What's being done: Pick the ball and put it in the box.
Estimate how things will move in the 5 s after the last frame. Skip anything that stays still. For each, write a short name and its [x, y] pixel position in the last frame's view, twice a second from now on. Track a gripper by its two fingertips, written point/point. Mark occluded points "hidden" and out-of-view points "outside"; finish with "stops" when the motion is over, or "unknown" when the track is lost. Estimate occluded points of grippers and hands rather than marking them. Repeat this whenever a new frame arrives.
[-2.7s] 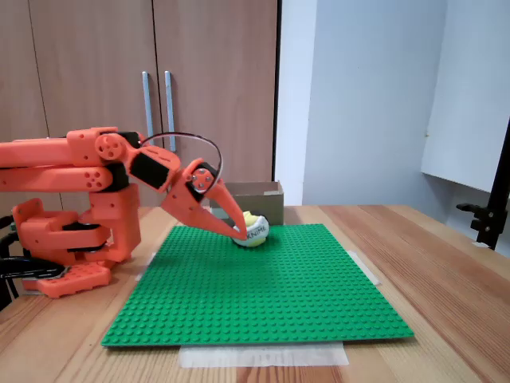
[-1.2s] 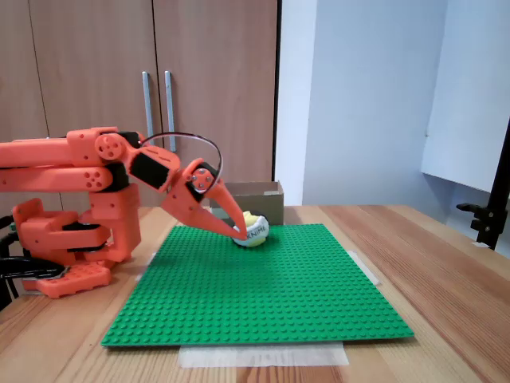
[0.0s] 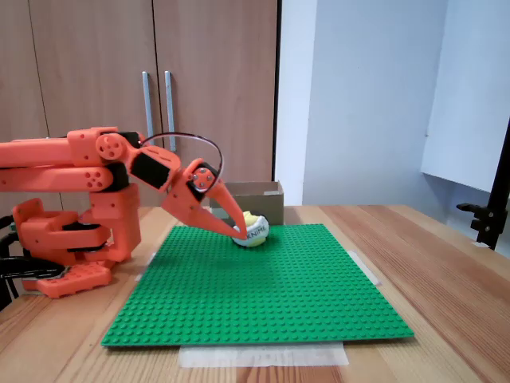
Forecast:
gripper: [239, 257]/[239, 257] [242, 247]/[242, 247] [253, 226]/[253, 226] [259, 209]/[259, 209] [250, 196]/[250, 196] [245, 197]/[248, 197] [244, 205]/[267, 199] [238, 212]/[267, 207] [236, 221]/[265, 217] [237, 227]/[264, 222] [237, 234]/[263, 229]

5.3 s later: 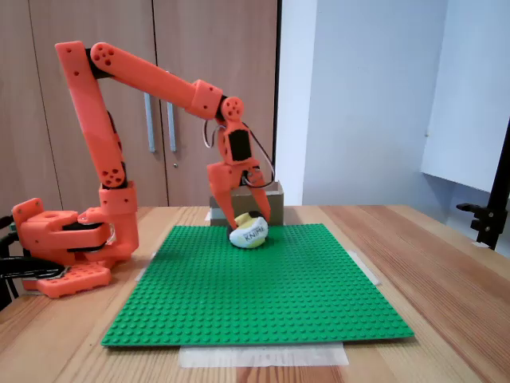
white, yellow and black ball: [248, 230] [246, 229] [250, 217] [259, 197] [258, 179] [248, 169] [249, 170] [251, 174] [250, 180] [249, 188] [247, 201]
gripper: [236, 237]/[262, 232] [237, 239]/[252, 235] [242, 230]/[245, 229] [253, 209]/[256, 209] [260, 175]/[262, 174] [248, 166]/[249, 165] [246, 168]/[247, 167] [250, 176]/[251, 175] [251, 181]/[252, 180] [246, 183]/[249, 181] [244, 183]/[252, 177]

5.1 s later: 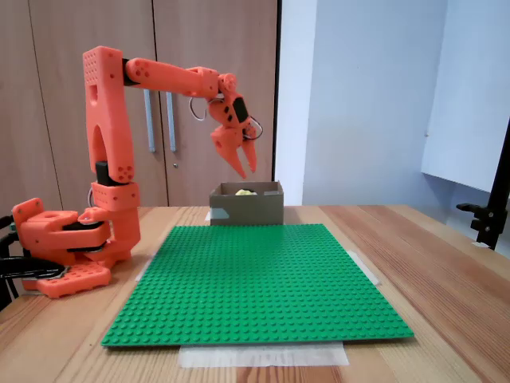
gripper: [245, 177]/[252, 172] [245, 165]/[245, 165] [252, 173]/[252, 173] [246, 196]/[246, 196] [246, 217]/[246, 217] [241, 233]/[241, 233] [231, 255]/[231, 255] [227, 262]/[227, 262] [228, 262]/[228, 262] [232, 261]/[232, 261] [232, 261]/[232, 261]

